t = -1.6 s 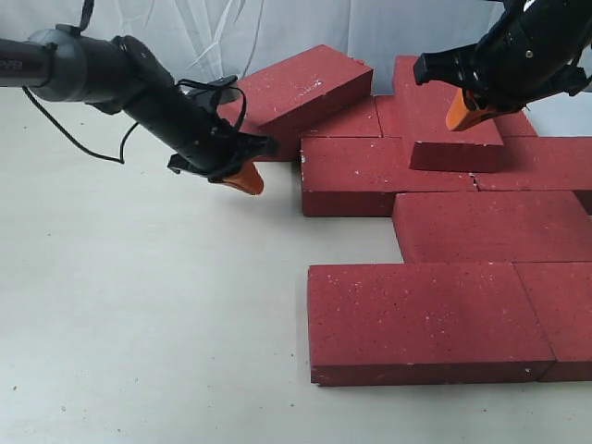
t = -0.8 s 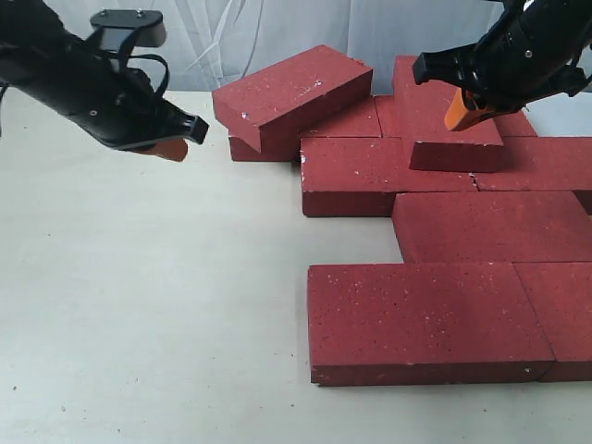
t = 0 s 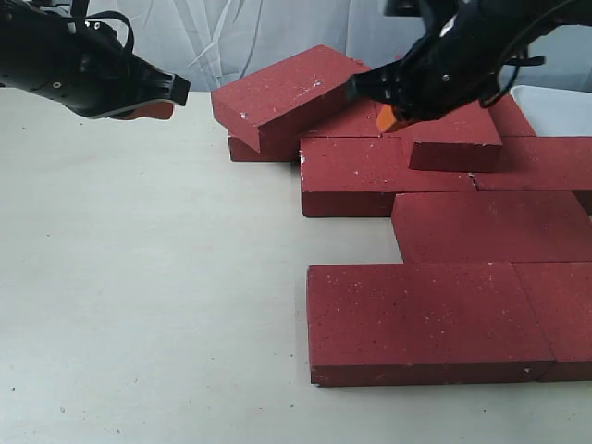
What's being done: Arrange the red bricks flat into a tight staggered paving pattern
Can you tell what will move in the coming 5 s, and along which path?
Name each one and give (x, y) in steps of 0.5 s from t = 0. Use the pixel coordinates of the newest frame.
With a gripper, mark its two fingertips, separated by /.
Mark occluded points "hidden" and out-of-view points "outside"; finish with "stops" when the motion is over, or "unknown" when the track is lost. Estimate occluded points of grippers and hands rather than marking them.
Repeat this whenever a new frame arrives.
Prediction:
red brick: (291, 98) (291, 98) (285, 102) (267, 113) (250, 123) (239, 128) (243, 142) (244, 150) (228, 239) (217, 254) (217, 254)
robot's left gripper: (174, 110)/(174, 110) (168, 104)/(168, 104) (143, 97)/(144, 97) (143, 96)/(144, 96) (143, 96)/(144, 96) (144, 96)/(145, 96) (145, 95)/(145, 95) (146, 97)/(147, 97) (146, 97)/(147, 97) (141, 105)/(142, 105) outside
robot's right gripper: (383, 127)/(383, 127) (306, 64)/(306, 64) (255, 101)/(255, 101) (247, 199)/(247, 199) (229, 107)/(229, 107) (244, 201)/(244, 201) (209, 122)/(209, 122) (234, 172)/(234, 172) (212, 229)/(212, 229) (226, 174)/(226, 174) (241, 216)/(241, 216)

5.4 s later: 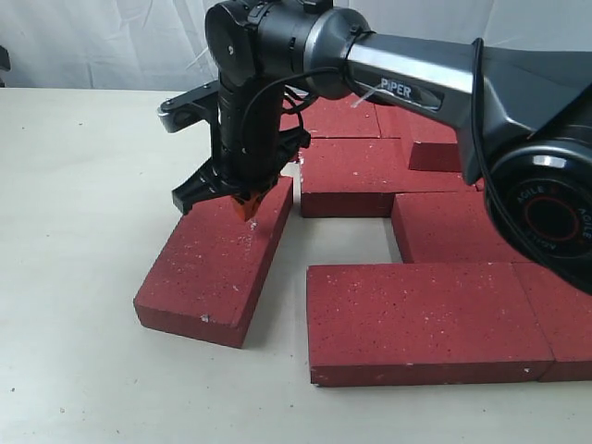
red brick: (217, 254) (170, 282) (123, 310) (138, 306) (189, 303) (189, 303) (189, 303) (176, 293) (164, 282) (159, 277) (159, 277)
robot's left gripper: outside outside outside outside outside (15, 107)/(16, 107) (25, 110)/(26, 109) (29, 109)/(29, 109) (29, 106)/(29, 106) (29, 107)/(29, 107) (29, 115)/(30, 115)
robot's right gripper: (242, 216)/(242, 216) (164, 281)/(164, 281) (137, 246)/(137, 246) (204, 228)/(204, 228) (253, 216)/(253, 216) (219, 217)/(219, 217) (284, 312)/(284, 312) (232, 431)/(232, 431) (106, 369)/(106, 369) (136, 256)/(136, 256) (216, 235)/(216, 235)

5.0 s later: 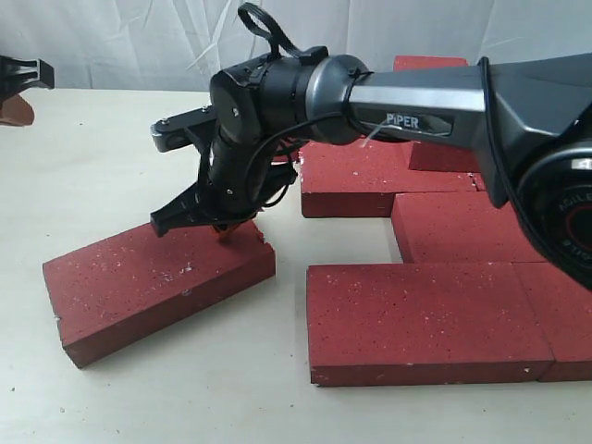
red brick: (159, 277) (185, 275) (199, 274) (198, 274) (194, 274) (203, 270) (212, 262) (222, 254) (230, 248) (230, 248) (236, 246)
robot's left gripper: (29, 115)/(30, 115) (29, 118)/(30, 118) (26, 177)/(26, 177) (46, 252)/(46, 252) (72, 264)/(72, 264) (95, 259)/(95, 259) (117, 240)/(118, 240) (128, 233)/(128, 233) (130, 212)/(130, 212) (101, 225)/(101, 225) (143, 219)/(143, 219)
robot's right gripper: (216, 235)/(216, 235) (251, 235)/(251, 235) (267, 241)/(267, 241) (265, 238)/(265, 238) (258, 236)/(258, 236) (262, 241)/(262, 241) (267, 241)/(267, 241) (264, 229)/(264, 229) (265, 202)/(265, 202) (272, 205)/(272, 205) (358, 204)/(358, 204)

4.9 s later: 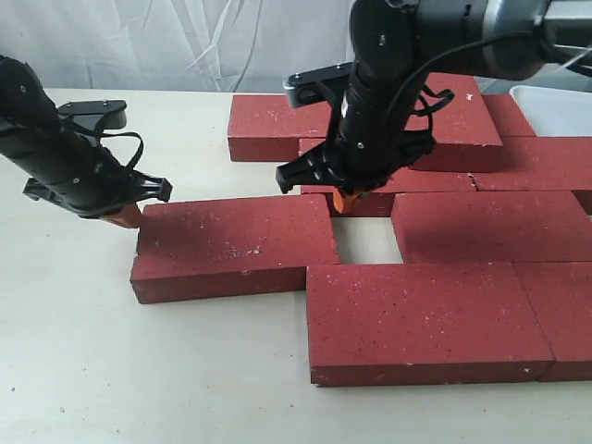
red brick: (235, 247) (241, 244) (256, 241) (279, 237) (291, 236) (292, 239) (292, 240) (302, 240) (309, 241) stops
robot's left gripper: (138, 223)/(138, 223) (148, 219)/(149, 219) (162, 234)/(162, 234) (184, 226)/(184, 226) (195, 222)/(195, 221) (154, 218)/(155, 218) (183, 233)/(183, 233) (193, 241)/(193, 241) (214, 250)/(215, 250) (205, 252)/(206, 252) (190, 251)/(190, 251)
robot's right gripper: (341, 208)/(341, 208) (426, 198)/(426, 198) (424, 191)/(424, 191) stops

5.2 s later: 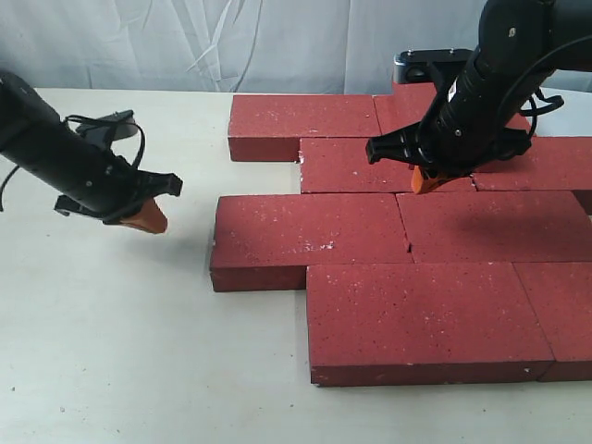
red brick: (446, 113) (446, 113) (446, 113) (446, 113) (446, 113) (446, 113) (446, 113) (421, 115) (350, 125) (325, 130) (317, 132)
robot's left gripper: (166, 232)/(166, 232) (135, 146)/(136, 146) (88, 111)/(88, 111) (93, 108)/(93, 108) (93, 106)/(93, 106) (93, 104)/(93, 104) (92, 102)/(93, 102) stops
robot's right gripper: (421, 188)/(421, 188) (421, 189)/(421, 189) (417, 173)/(417, 173) (467, 83)/(467, 83) (533, 85)/(533, 85) (537, 86)/(537, 86) (513, 94)/(513, 94) (457, 103)/(457, 103) (375, 109)/(375, 109) (361, 100)/(361, 100) (376, 93)/(376, 93)

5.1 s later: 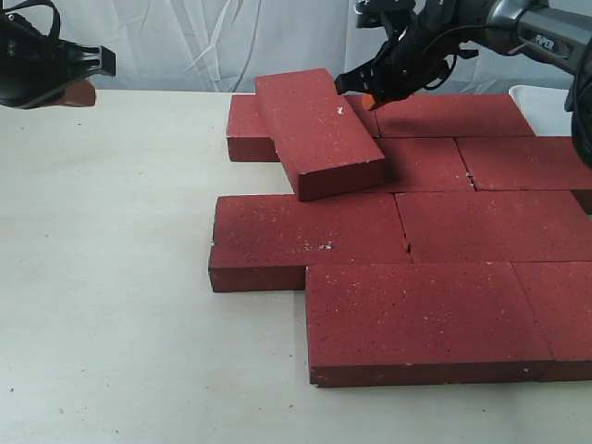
red brick: (316, 132) (269, 148) (204, 181) (139, 215) (134, 218) (130, 222) (127, 225) (128, 220) (132, 199) (134, 191) (134, 191)
robot's left gripper: (95, 98)/(95, 98) (95, 97)/(95, 97) (95, 97)/(95, 97) (95, 97)/(96, 97) (93, 98)/(93, 98) (2, 94)/(2, 94) outside outside outside outside outside
robot's right gripper: (366, 106)/(366, 106) (305, 129)/(305, 129) (231, 144)/(231, 144) (170, 162)/(170, 162) (172, 173)/(172, 173) (214, 170)/(214, 170) (214, 178)/(214, 178) (213, 226)/(213, 226) (201, 207)/(201, 207) (178, 198)/(178, 198) (123, 226)/(123, 226)

